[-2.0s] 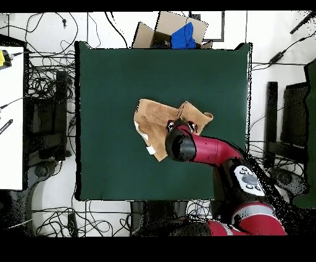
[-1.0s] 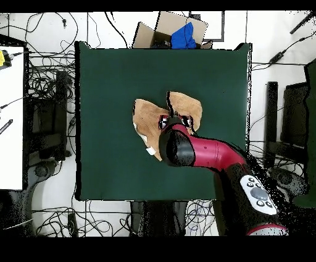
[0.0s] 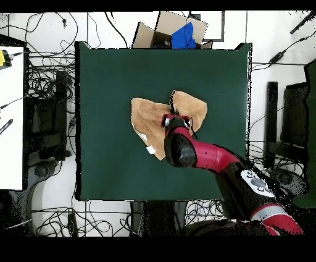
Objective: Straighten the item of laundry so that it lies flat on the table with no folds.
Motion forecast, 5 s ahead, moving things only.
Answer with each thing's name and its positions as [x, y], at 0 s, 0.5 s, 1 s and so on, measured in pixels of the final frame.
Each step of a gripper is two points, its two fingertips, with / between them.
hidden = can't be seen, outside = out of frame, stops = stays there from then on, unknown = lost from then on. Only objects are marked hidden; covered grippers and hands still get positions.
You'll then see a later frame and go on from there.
tan towel: [166, 122] [166, 120] [165, 118] [165, 115] stops
gripper: [174, 109]/[174, 109] [173, 105]/[173, 105] [172, 101]/[172, 101] [172, 95]/[172, 95] [171, 95]/[171, 95] [172, 97]/[172, 97] [168, 96]/[177, 97] [168, 94]/[177, 94] [159, 92]/[169, 92] [156, 83]/[166, 83] [177, 76]/[186, 77]

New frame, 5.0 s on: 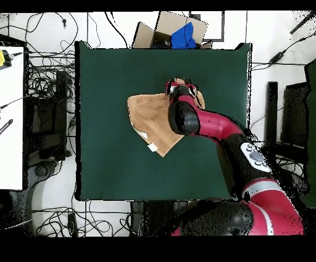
gripper: [177, 76]/[186, 77] [190, 73]/[199, 75] [185, 74]/[194, 75] [183, 74]/[192, 76] [183, 74]/[192, 75] [183, 73]/[192, 74] [178, 73]/[188, 74] [172, 73]/[182, 74] [171, 74]/[181, 75] [169, 77]/[179, 78] [170, 81]/[179, 82]

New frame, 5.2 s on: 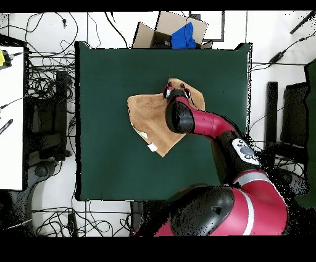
tan towel: [165, 115] [165, 115] [165, 115] [166, 115] [170, 117] [176, 119] stops
gripper: [171, 83]/[180, 83] [176, 83]/[176, 83] [177, 83]/[177, 83] [180, 84]/[180, 84] [193, 91]/[193, 91] [204, 100]/[204, 100] [204, 101]/[204, 101] [203, 102]/[203, 102] [198, 101]/[208, 103] [196, 101]/[206, 102] [185, 98]/[194, 99]

